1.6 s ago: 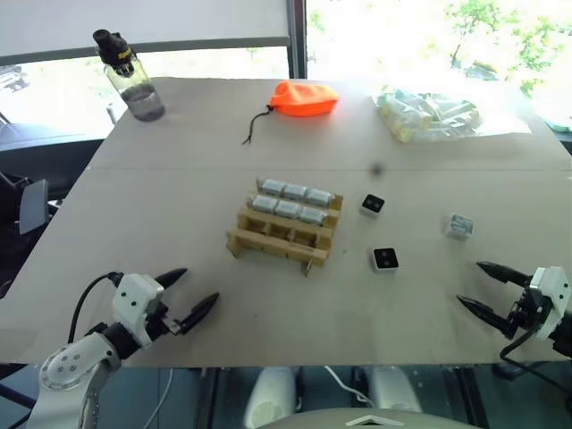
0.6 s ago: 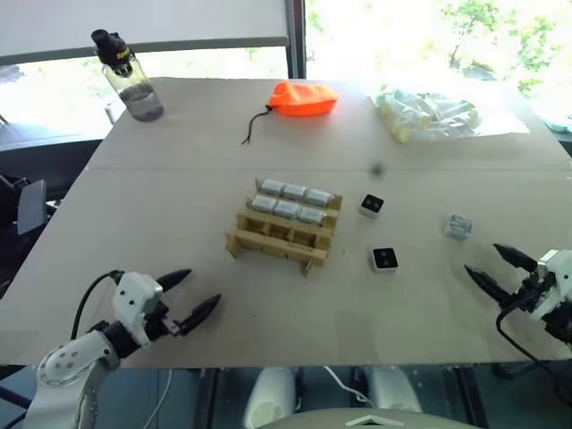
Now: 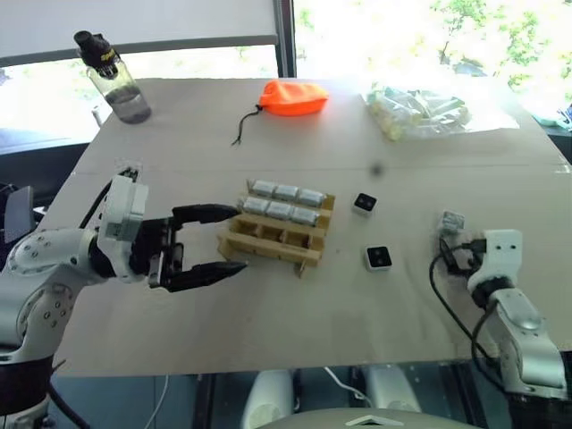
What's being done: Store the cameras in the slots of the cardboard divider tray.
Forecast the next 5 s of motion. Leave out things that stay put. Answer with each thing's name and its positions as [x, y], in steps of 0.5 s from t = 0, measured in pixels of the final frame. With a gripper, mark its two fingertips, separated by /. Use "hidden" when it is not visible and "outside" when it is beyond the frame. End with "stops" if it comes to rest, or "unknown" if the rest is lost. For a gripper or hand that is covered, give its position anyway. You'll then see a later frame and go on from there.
small plastic-wrapped silver camera: [451, 223] [421, 222] [390, 222] [351, 220] [299, 220] [289, 222] [291, 224] [277, 222] [250, 218] stops
left gripper: [240, 211]/[248, 265] [247, 208]/[255, 260] [253, 206]/[262, 256] [264, 201]/[273, 247] [280, 195]/[289, 233] [283, 203]/[287, 229] [288, 210]/[287, 222] [273, 209]/[271, 223] [244, 203]/[241, 219] [247, 201]/[245, 217] [249, 202]/[246, 218]
right gripper: [481, 233]/[441, 238] [441, 223]/[411, 234] [400, 213]/[381, 230] [350, 204]/[344, 227] [289, 204]/[296, 230] [278, 210]/[286, 231] [277, 205]/[287, 234] [313, 202]/[316, 248] [400, 225]/[384, 272] [441, 261]/[432, 309] [442, 264]/[435, 313]

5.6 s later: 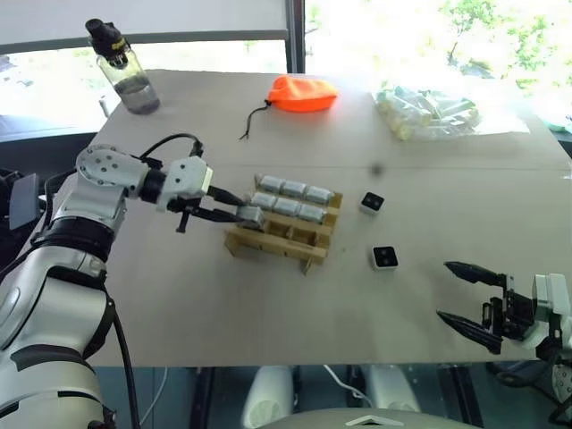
small silver camera with black face: [384, 259] [384, 258] [384, 256] [382, 256] [381, 256] [381, 255] [371, 247] [345, 227] [320, 214] [306, 220] [304, 221]
left gripper: [248, 205]/[245, 220] [247, 202]/[239, 228] [247, 197]/[234, 238] [241, 200]/[226, 250] [227, 213]/[217, 264] [223, 213]/[218, 267] [238, 206]/[236, 255] [271, 197]/[272, 237] [298, 191]/[303, 223] [303, 200]/[305, 222] [303, 208]/[301, 219]
right gripper: [444, 263]/[436, 311] [438, 257]/[420, 296] [428, 251]/[398, 278] [413, 250]/[376, 269] [396, 252]/[360, 266] [391, 250]/[360, 258] [378, 241]/[359, 250] [344, 217]/[338, 235] [312, 199]/[318, 224] [299, 206]/[305, 229] [295, 202]/[304, 232]

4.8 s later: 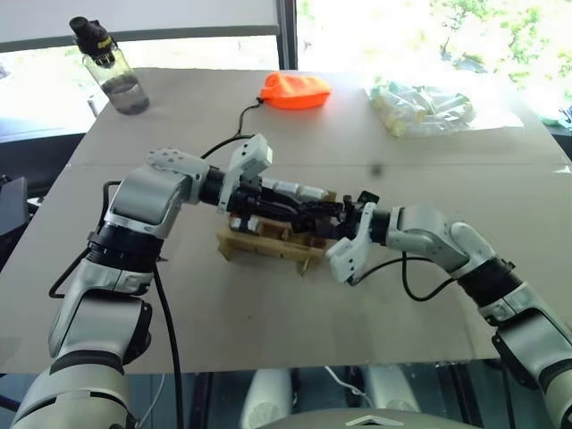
small silver camera with black face: [304, 221] [304, 222] [280, 204] [268, 207] [280, 212] [280, 220] [278, 229] [278, 231] [277, 231] stops
left gripper: [304, 208]/[301, 218] [302, 208]/[301, 221] [278, 190]/[276, 205] [265, 192]/[260, 209] [280, 200]/[273, 216] [282, 208]/[272, 223] [280, 213]/[272, 234] [281, 196]/[268, 234] [247, 185]/[245, 225] [209, 204]/[218, 243] [209, 201]/[226, 240]
right gripper: [298, 207]/[304, 230] [292, 193]/[303, 236] [344, 223]/[336, 266] [383, 255]/[365, 295] [398, 266]/[382, 308] [410, 274]/[396, 322] [412, 268]/[397, 314] [411, 250]/[392, 287] [399, 199]/[377, 223] [377, 194]/[359, 219] [370, 192]/[355, 218]

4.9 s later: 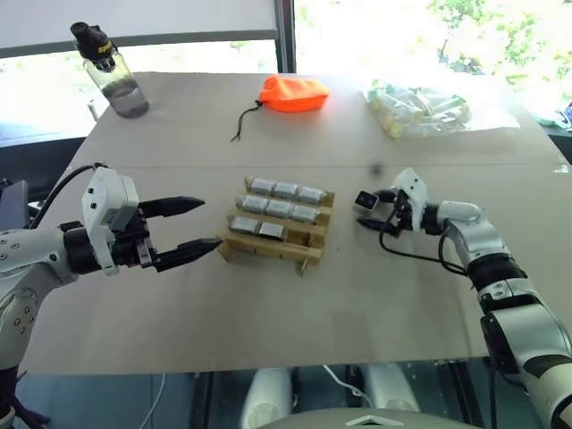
small silver camera with black face: [366, 203] [358, 197] [329, 196] [317, 199] [314, 200] [311, 200] [308, 201] [304, 219] [303, 228] [307, 229] [307, 232]
left gripper: [206, 202]/[223, 240] [222, 199]/[236, 241] [287, 185]/[291, 225] [311, 179]/[315, 213] [313, 181]/[314, 208] [311, 184]/[310, 205] [310, 187]/[305, 203] [305, 205]/[300, 223] [303, 214]/[298, 234] [308, 215]/[301, 232] [309, 208]/[300, 236]
right gripper: [372, 193]/[356, 220] [365, 189]/[352, 209] [332, 182]/[328, 209] [316, 183]/[318, 209] [329, 189]/[328, 221] [348, 196]/[341, 236] [370, 213]/[357, 259] [391, 252]/[380, 297] [397, 258]/[386, 304] stops

